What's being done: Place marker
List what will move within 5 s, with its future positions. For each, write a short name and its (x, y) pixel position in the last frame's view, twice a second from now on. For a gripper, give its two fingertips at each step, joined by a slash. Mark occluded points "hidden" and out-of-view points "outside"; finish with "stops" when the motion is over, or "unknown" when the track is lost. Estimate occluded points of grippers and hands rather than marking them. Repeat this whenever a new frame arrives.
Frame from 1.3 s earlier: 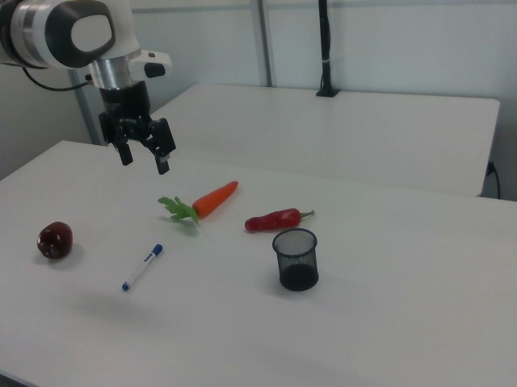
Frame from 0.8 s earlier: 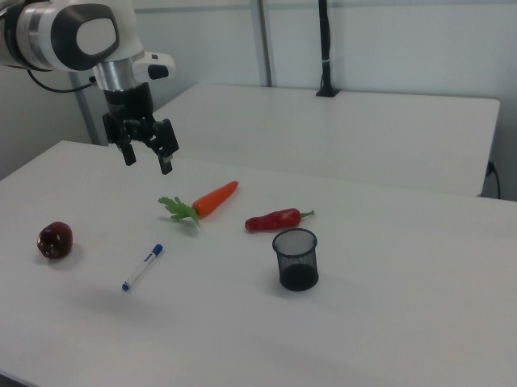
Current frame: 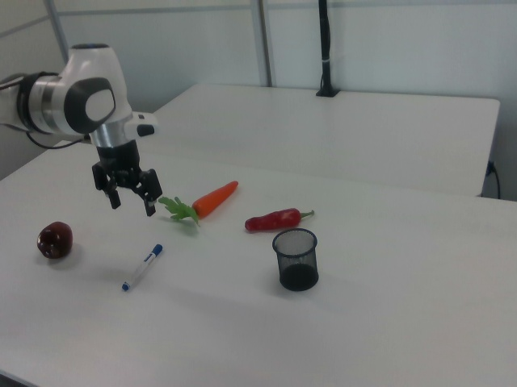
blue and white marker: (142, 268) (142, 268) (142, 268) (143, 265) (143, 263) (152, 251) (178, 219) (200, 205) (231, 205) (262, 205) (287, 207)
gripper: (151, 214)/(119, 207) (159, 243)/(129, 237) (166, 258)/(143, 253) (159, 258)/(149, 256) (157, 258)/(152, 257) (166, 243)/(161, 242) (195, 210)/(190, 208) (220, 193)/(216, 191) (260, 190)/(255, 188) (282, 189)/(277, 187) (303, 189)/(297, 187)

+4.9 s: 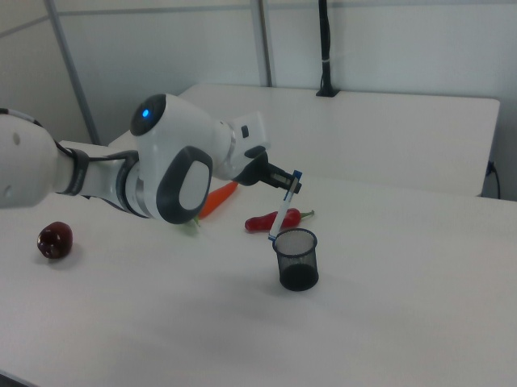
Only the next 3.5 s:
blue and white marker: (285, 206) (291, 211) (298, 216) (298, 236) (298, 252) stops
gripper: (299, 188)/(293, 186) (311, 191)/(306, 188) (312, 199)/(306, 196) (320, 203)/(291, 191) (319, 196)/(288, 183) (309, 178)/(278, 168) (252, 171)/(222, 166) (188, 173)/(156, 168)

